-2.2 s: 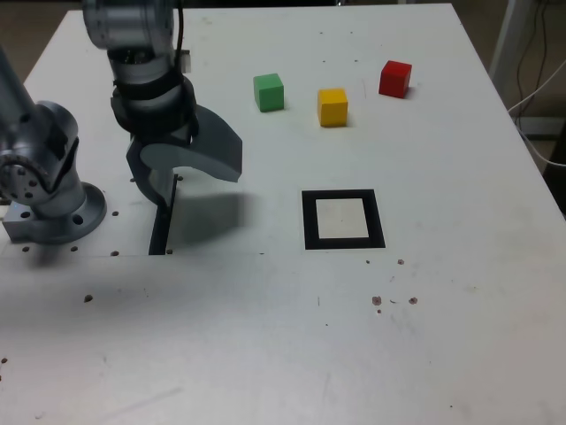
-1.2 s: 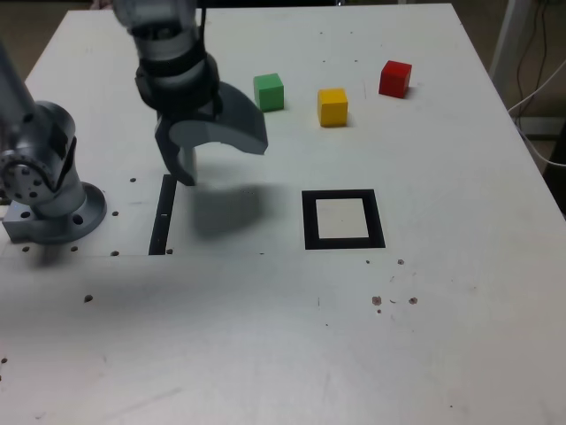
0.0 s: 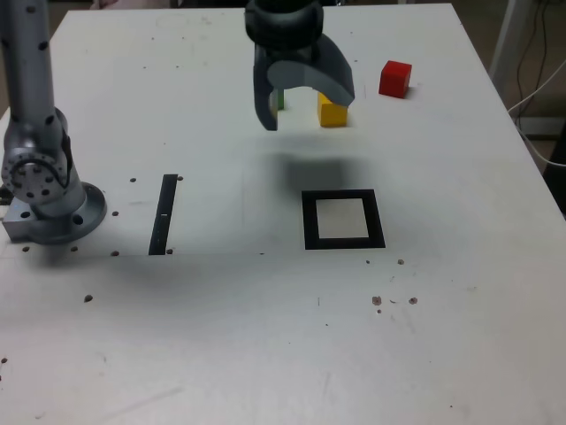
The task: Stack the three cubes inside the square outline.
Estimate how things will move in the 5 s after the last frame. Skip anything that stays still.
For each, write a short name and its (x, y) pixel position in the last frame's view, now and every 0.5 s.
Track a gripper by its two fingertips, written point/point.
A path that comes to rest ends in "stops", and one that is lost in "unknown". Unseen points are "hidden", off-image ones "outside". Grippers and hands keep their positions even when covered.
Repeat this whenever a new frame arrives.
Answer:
red cube: (395, 79) (395, 79) (395, 79) (395, 79) (395, 79) (395, 79) (395, 79) (395, 79) (392, 78) (390, 78) (384, 74)
gripper: (349, 120)/(277, 119) (387, 101)/(317, 99) (415, 81)/(351, 76) (430, 59)/(370, 58) (429, 71)/(369, 64) (432, 76)/(373, 62) (434, 87)/(377, 72) (426, 91)/(379, 78) (410, 90)/(383, 83) (410, 89)/(386, 83) (408, 86)/(384, 80)

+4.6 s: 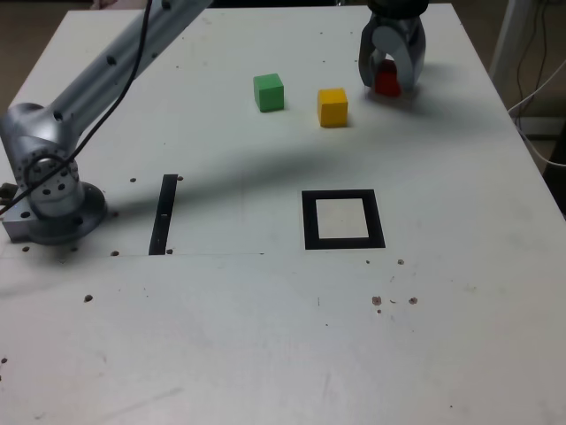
red cube: (389, 78) (383, 73) (373, 107) (362, 146) (352, 173) (341, 199) (337, 210) stops
gripper: (410, 89)/(387, 83) (405, 85)/(380, 79) (401, 107)/(372, 102) (387, 164)/(355, 161) (370, 198)/(339, 195) (365, 217)/(328, 214) (396, 219)/(319, 211) (382, 181)/(308, 177) (380, 131)/(311, 129) (375, 108)/(312, 104) (373, 119)/(316, 114)

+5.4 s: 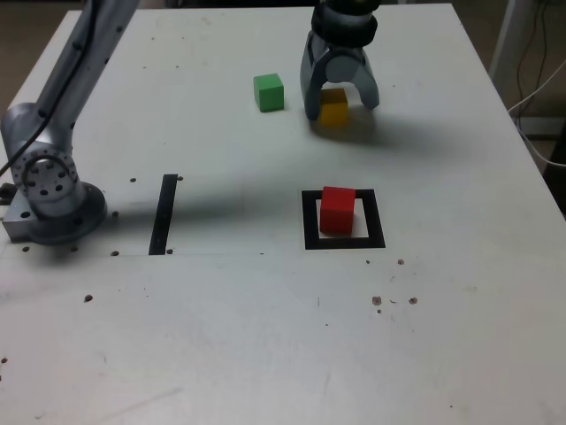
yellow cube: (333, 107) (334, 104) (335, 102) (335, 123) (333, 153) (331, 176) (334, 181) (336, 186) stops
gripper: (348, 117)/(320, 114) (340, 116)/(320, 113) (342, 116)/(321, 113) (353, 122)/(328, 118) (347, 176)/(319, 170) (346, 190)/(318, 184) (347, 195)/(321, 189) (395, 209)/(317, 190) (393, 194)/(314, 177) (356, 137)/(280, 127) (318, 105)/(247, 99)

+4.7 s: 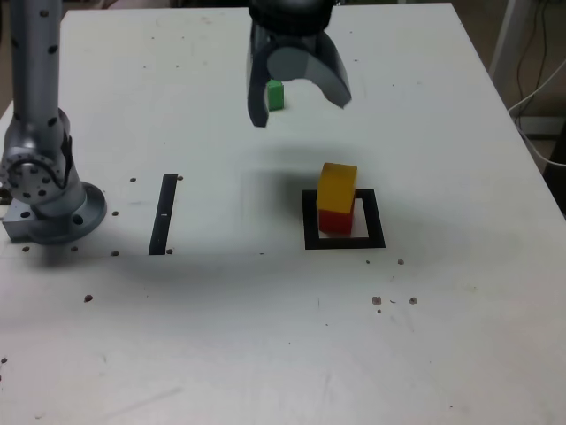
green cube: (269, 92) (269, 92) (269, 92) (269, 92) (269, 92) (270, 92) (269, 91) (279, 85) (308, 72) (330, 84) (335, 120)
gripper: (338, 123)/(264, 115) (312, 90)/(245, 86) (305, 81)/(245, 78) (302, 101)/(246, 96) (294, 105)/(250, 101) (272, 100)/(255, 99) (272, 100)/(255, 99) (276, 84)/(258, 83) (317, 73)/(295, 70) (343, 94)/(319, 89) (350, 134)/(325, 127)

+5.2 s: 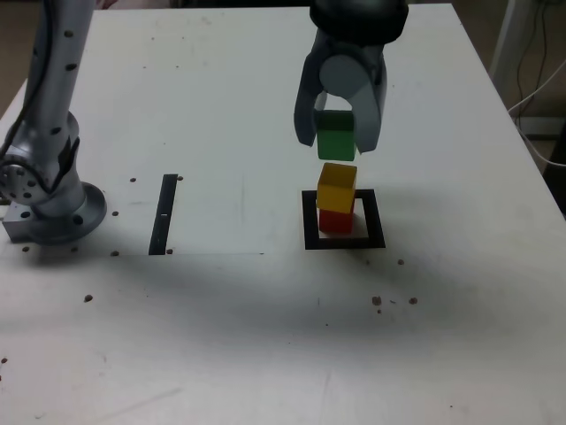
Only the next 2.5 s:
green cube: (335, 135) (334, 147) (336, 151) (343, 162) stops
gripper: (349, 147)/(324, 140) (346, 160)/(321, 152) (381, 173)/(321, 154) (397, 177)/(317, 151) (389, 157)/(305, 134) (317, 139)/(233, 118)

